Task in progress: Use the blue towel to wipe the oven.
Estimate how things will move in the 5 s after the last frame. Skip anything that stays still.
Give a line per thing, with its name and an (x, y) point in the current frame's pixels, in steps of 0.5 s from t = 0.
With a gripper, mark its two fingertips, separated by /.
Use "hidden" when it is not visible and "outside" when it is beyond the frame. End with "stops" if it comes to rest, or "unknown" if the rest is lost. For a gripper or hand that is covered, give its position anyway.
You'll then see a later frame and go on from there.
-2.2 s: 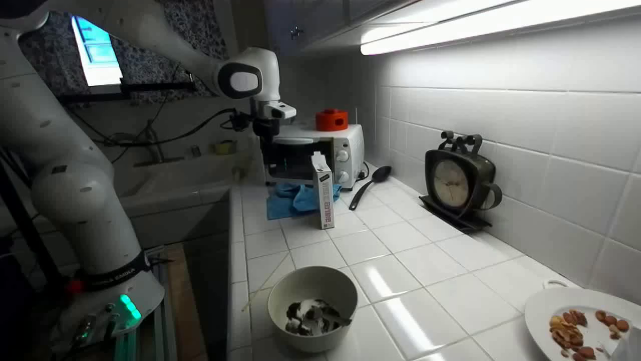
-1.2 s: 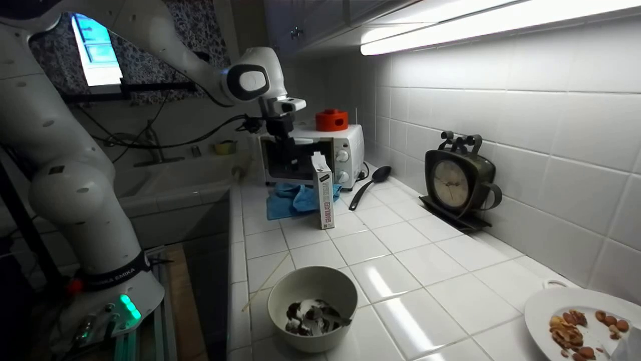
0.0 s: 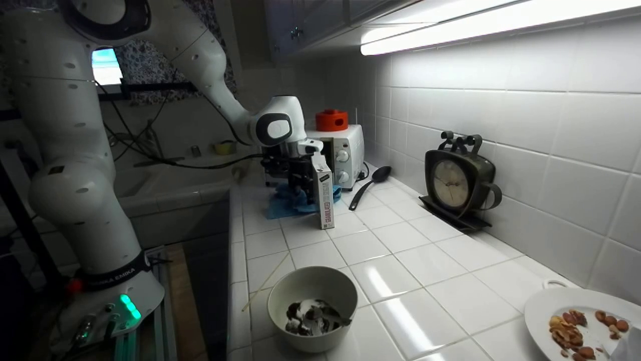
blue towel: (299, 200) (301, 197) (300, 188) (301, 174) (295, 168) (281, 168) (277, 168) (275, 165) (271, 164) (295, 166) (315, 169)
gripper: (312, 206)/(302, 201) (308, 204)/(305, 203) (305, 189)/(305, 189) (309, 171)/(309, 171) (298, 163)/(298, 163) (282, 161)/(282, 161) (279, 162)/(279, 162) (280, 158)/(280, 158) (274, 157)/(274, 157) (299, 160)/(299, 160) (324, 164)/(324, 164)

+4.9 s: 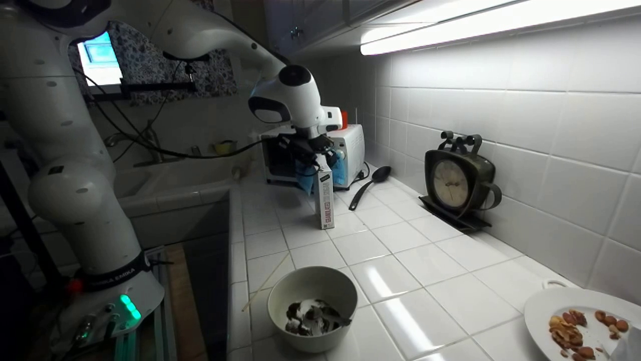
blue towel: (317, 167) (311, 172) (301, 178) (290, 177) (284, 175) (285, 175) (299, 180) (311, 183) (307, 183) (293, 181) (278, 175)
gripper: (322, 163)/(322, 163) (315, 165)/(315, 165) (305, 168)/(305, 168) (295, 167)/(295, 167) (285, 166)/(285, 166) (285, 166)/(285, 166) (304, 170)/(304, 170) (316, 175)/(316, 175) (310, 178)/(310, 178) (299, 177)/(299, 177) (280, 171)/(280, 171)

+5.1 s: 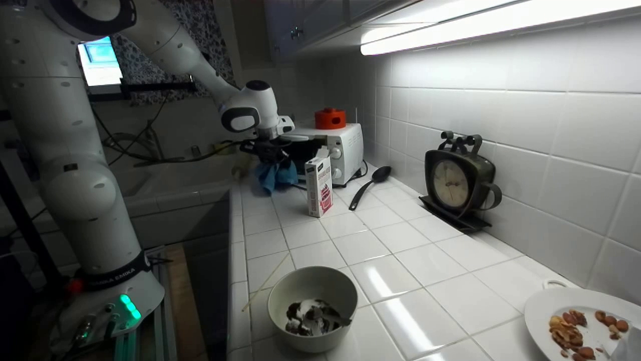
blue towel: (275, 174) (273, 169) (300, 169) (313, 172) (306, 171) (291, 168) (282, 171) (279, 180) (268, 186) (276, 199) (279, 203)
gripper: (278, 170)/(278, 170) (276, 163)/(276, 163) (303, 162)/(303, 162) (319, 160)/(319, 160) (311, 165)/(311, 165) (295, 162)/(295, 162) (280, 160)/(280, 160) (283, 182)/(283, 182) (270, 182)/(270, 182) (280, 195)/(280, 195) (291, 199)/(286, 197)

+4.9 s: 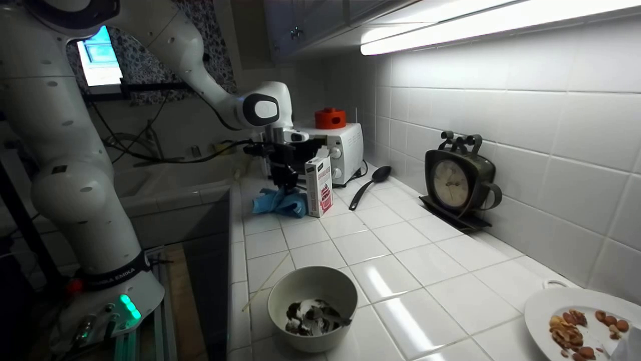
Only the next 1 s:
gripper: (290, 200)/(286, 198) (291, 183)/(281, 182) (273, 163)/(262, 165)

